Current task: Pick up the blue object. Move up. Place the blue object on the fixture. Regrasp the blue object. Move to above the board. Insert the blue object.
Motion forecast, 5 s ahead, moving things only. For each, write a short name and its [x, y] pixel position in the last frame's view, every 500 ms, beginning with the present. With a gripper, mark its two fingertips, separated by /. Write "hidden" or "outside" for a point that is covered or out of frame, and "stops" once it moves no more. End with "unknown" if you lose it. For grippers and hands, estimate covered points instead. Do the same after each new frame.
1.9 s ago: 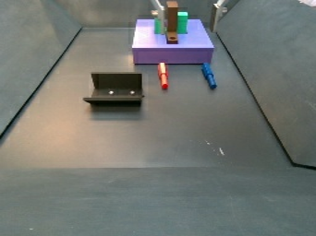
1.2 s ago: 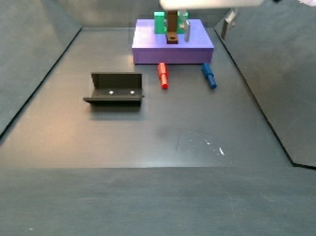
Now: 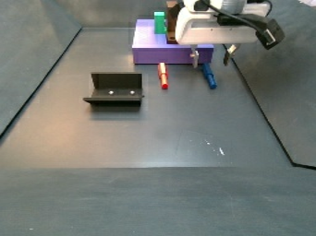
blue peg: [209, 75] [209, 75] [211, 76] [216, 76] [217, 77] [219, 71] [218, 60] [205, 56] [189, 57] [178, 61] [166, 62]
gripper: [194, 65]/[223, 64] [194, 71]/[222, 70] [202, 71]/[215, 71] [205, 72]/[217, 72] [205, 72]/[218, 71] [205, 72]/[217, 72] [208, 56]/[221, 56] [193, 51]/[208, 51] [176, 52]/[191, 53] [166, 56]/[182, 57] [156, 53]/[172, 55]

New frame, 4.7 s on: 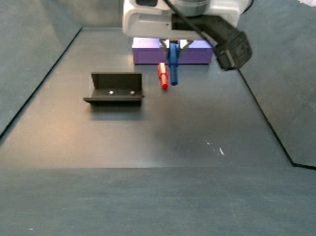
blue peg: [173, 63] [161, 62] [145, 51] [135, 49] [118, 53] [115, 67] [115, 73] [116, 73] [118, 75] stops
gripper: [162, 55]/[178, 56] [151, 51]/[167, 53] [133, 38]/[150, 38] [121, 35]/[138, 33] [105, 37]/[123, 37] [104, 52]/[121, 53] [106, 65]/[122, 66] [108, 66]/[124, 67] [110, 65]/[126, 66] [100, 65]/[135, 69] [84, 44]/[120, 56]

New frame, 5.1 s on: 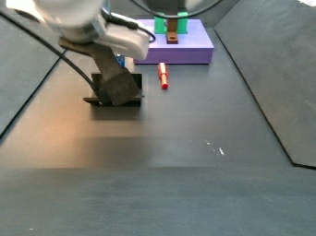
gripper: [83, 46]/[119, 57] [87, 48]/[122, 53] [76, 50]/[114, 53] [82, 55]/[120, 56] [82, 51]/[122, 51] [89, 48]/[128, 50] [96, 61]/[132, 63] [102, 65]/[136, 68] [112, 67]/[128, 69] stops

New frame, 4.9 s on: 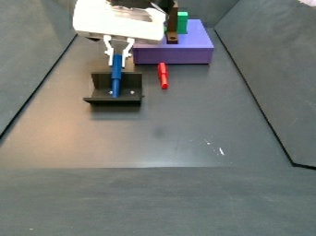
blue peg: [117, 75] [115, 59] [110, 31] hidden hidden hidden hidden hidden [165, 0] [168, 0] [170, 0]
gripper: [108, 66]/[124, 67] [111, 67]/[126, 69] [100, 21]/[119, 24] outside outside outside outside outside outside outside outside

